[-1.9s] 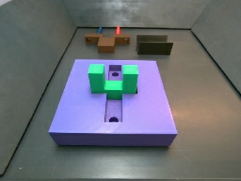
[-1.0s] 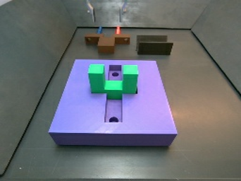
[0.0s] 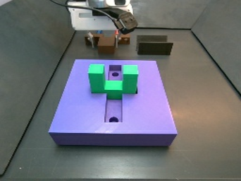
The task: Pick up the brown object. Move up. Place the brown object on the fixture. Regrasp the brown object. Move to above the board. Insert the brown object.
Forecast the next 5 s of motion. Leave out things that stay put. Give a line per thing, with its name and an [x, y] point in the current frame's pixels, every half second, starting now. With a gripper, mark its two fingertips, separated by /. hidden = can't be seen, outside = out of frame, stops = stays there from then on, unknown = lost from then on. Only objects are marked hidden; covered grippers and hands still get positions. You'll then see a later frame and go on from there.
brown T-shaped block: [107, 42] [106, 42] [104, 42] [103, 41] [102, 39] [101, 35] [100, 30] [106, 25] [121, 18] [131, 19] [142, 20]
gripper: [116, 46]/[94, 46] [115, 49]/[94, 49] [108, 49]/[98, 49] [108, 48]/[98, 48] [106, 47]/[96, 48] [104, 40]/[94, 40] [103, 35]/[93, 35] [111, 31]/[101, 32] [125, 23]/[114, 23] [137, 20]/[126, 20] [148, 18]/[136, 18]

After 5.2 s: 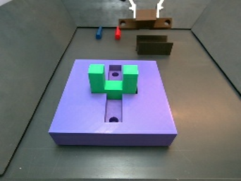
brown T-shaped block: [146, 21] [151, 31] [157, 39] stops
gripper: [152, 18]/[140, 19] [158, 28]/[146, 29] [165, 37]/[154, 37] [174, 35]/[150, 36] [175, 35]/[151, 36] [177, 31]/[153, 33] [178, 32]/[153, 34] [179, 33]/[153, 33] [177, 31]/[151, 30] [175, 28]/[149, 27] [177, 30]/[152, 30]

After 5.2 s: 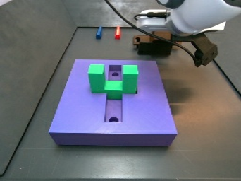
brown T-shaped block: [159, 39] [159, 38] [160, 38] [161, 36] [162, 35] [167, 21] hidden hidden hidden [145, 0] [129, 4]
gripper: [177, 31]/[152, 30] [176, 35]/[152, 36] [170, 35]/[159, 36] [171, 33]/[160, 33] [171, 31]/[160, 31] [174, 26]/[163, 27] outside outside outside outside outside

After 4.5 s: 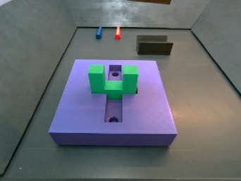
brown T-shaped block: [145, 0] [129, 4] [116, 9] [117, 23] [117, 37] [115, 49] [113, 59] [112, 69] [116, 77] [114, 82] [112, 85]
gripper: outside outside outside outside [118, 7]/[108, 1] [113, 22]/[111, 15] [113, 33]/[115, 26] [113, 47]/[114, 38] [116, 53]/[116, 43] [114, 63]/[114, 53] [112, 63]/[113, 53]

